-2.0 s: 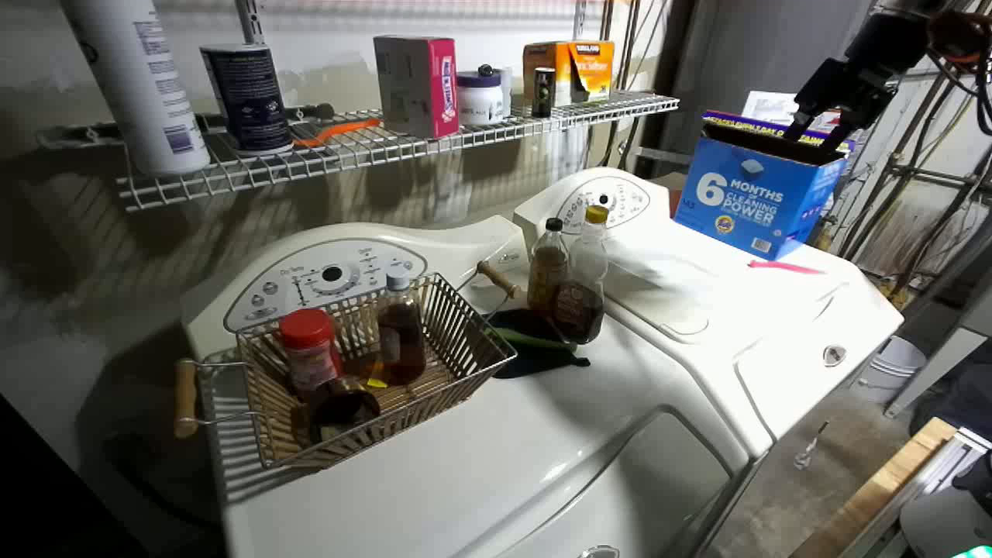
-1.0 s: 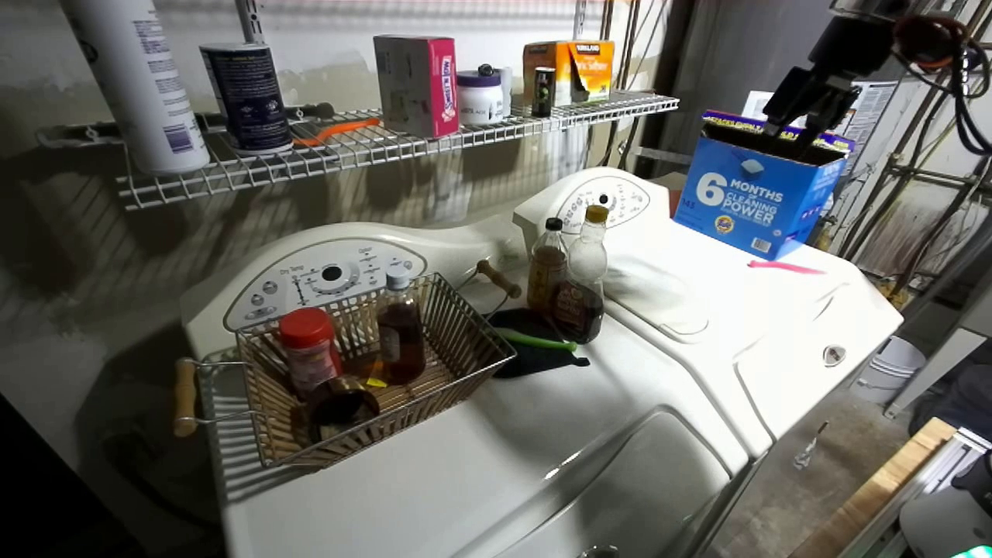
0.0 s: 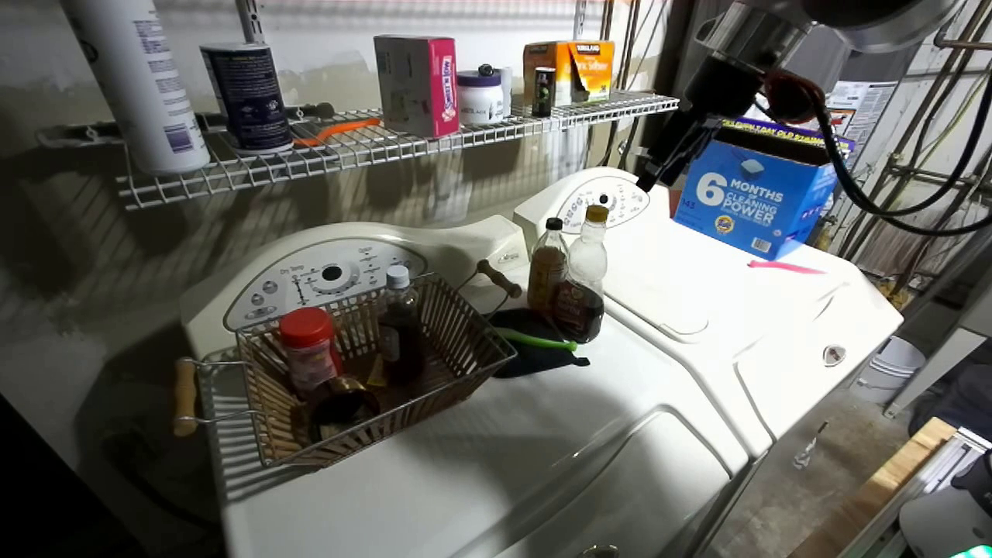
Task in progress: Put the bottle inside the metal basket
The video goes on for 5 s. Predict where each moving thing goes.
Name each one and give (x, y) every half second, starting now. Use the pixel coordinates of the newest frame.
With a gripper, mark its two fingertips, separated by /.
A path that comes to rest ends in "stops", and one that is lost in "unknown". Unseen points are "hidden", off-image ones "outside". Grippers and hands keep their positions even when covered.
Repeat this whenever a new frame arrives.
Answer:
syrup bottle with yellow cap: (581, 282) (581, 282) (581, 282) (581, 282) (581, 282) (581, 282) (581, 282) (581, 282) (581, 270) (578, 242) (550, 224)
gripper: (666, 181)/(645, 187) (652, 183)/(633, 187) (638, 183)/(621, 190) (616, 192)/(603, 206) (609, 200)/(598, 217) (601, 207)/(593, 224) (597, 213)/(589, 229) (594, 223)/(589, 236) (589, 226)/(585, 237) (588, 177)/(582, 189) (566, 145)/(560, 154)

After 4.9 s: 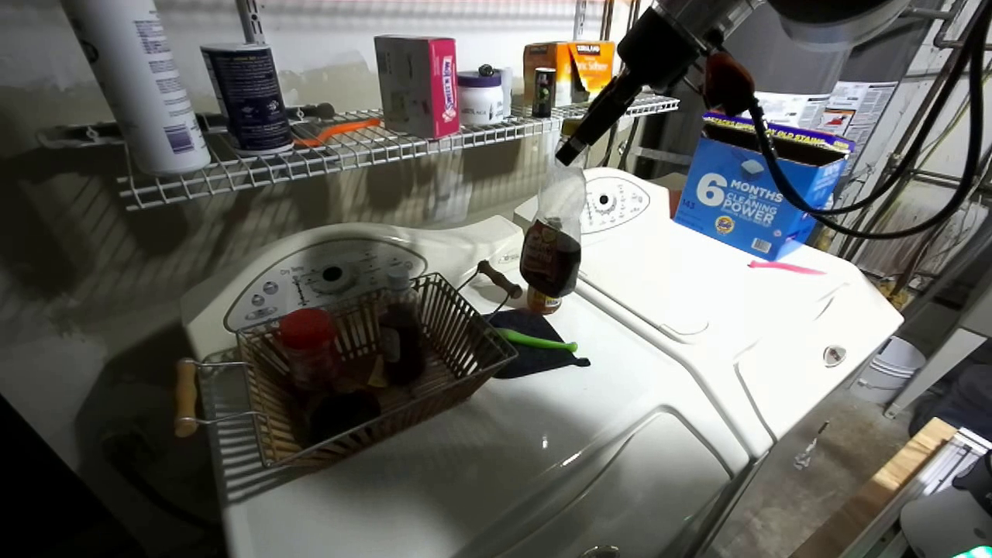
syrup bottle with yellow cap: (555, 223) (520, 231) (482, 257) (472, 276) (462, 295) (452, 311) (439, 318) stops
gripper: (570, 147)/(564, 157) (534, 147)/(528, 155) (495, 173)/(487, 182) (470, 207)/(460, 218) (464, 231)/(452, 242) (463, 244)/(450, 257) (453, 230)/(430, 249) (475, 189)/(445, 211) (531, 176)/(502, 195) (564, 174)/(537, 193) (583, 192)/(556, 211)

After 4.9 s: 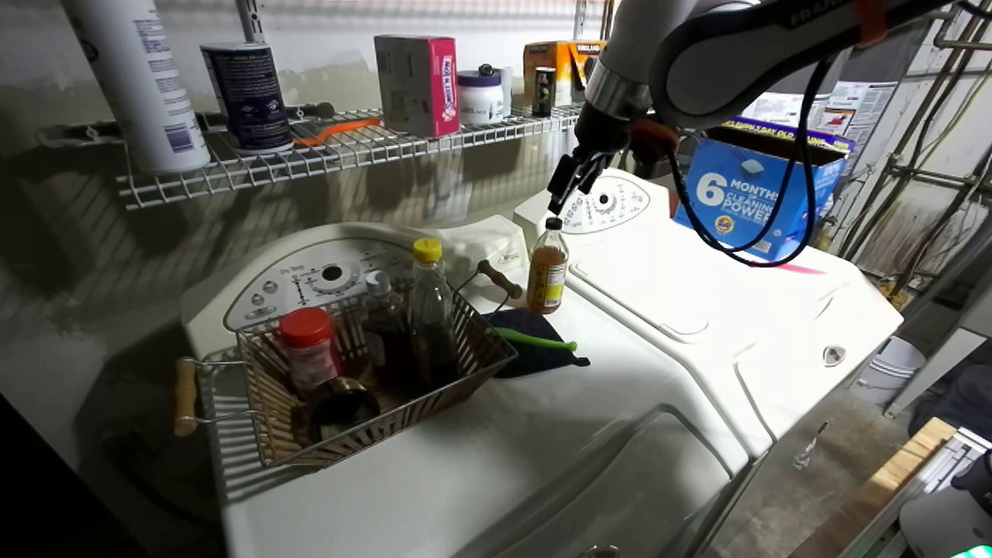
vinegar bottle with black cap: (547, 271) (547, 271) (547, 271) (547, 271) (548, 270) (541, 273) (521, 245) (504, 207) (484, 188) (464, 198) (450, 228)
gripper: (582, 189)/(555, 208) (578, 207)/(552, 226) (569, 214)/(546, 232) (564, 218)/(543, 233) (557, 220)/(545, 228) (551, 223)/(542, 230) (520, 198)/(510, 206) (512, 146)/(504, 159) (489, 124)/(481, 137) (467, 125)/(458, 136) (454, 159)/(446, 169)

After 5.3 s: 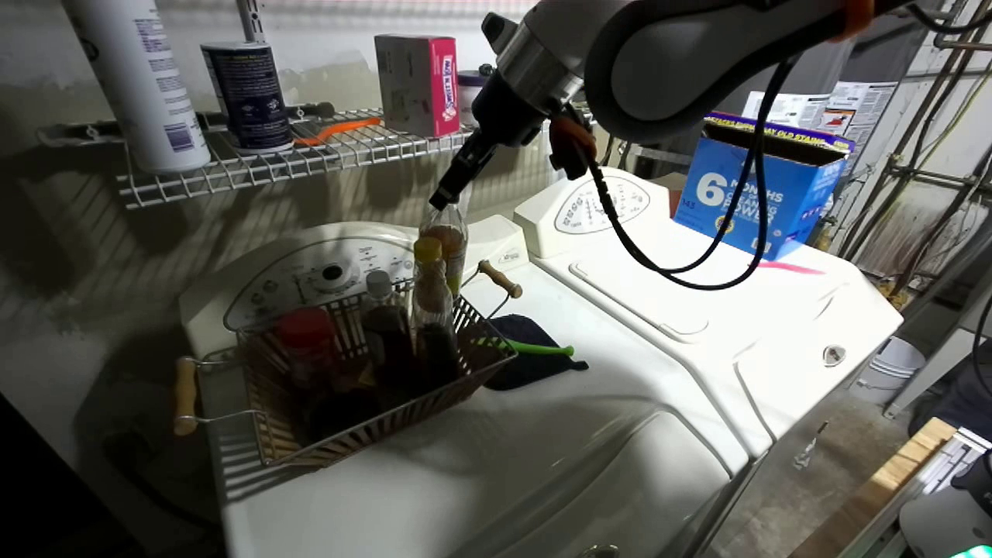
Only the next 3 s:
vinegar bottle with black cap: (442, 248) (439, 265) (432, 285) (419, 296) (409, 305) stops
gripper: (446, 190)/(438, 200) (443, 206)/(435, 216) (435, 225)/(428, 235) (432, 249)/(425, 260) (423, 242)/(411, 264) (449, 187)/(429, 214) (543, 133)/(515, 152)

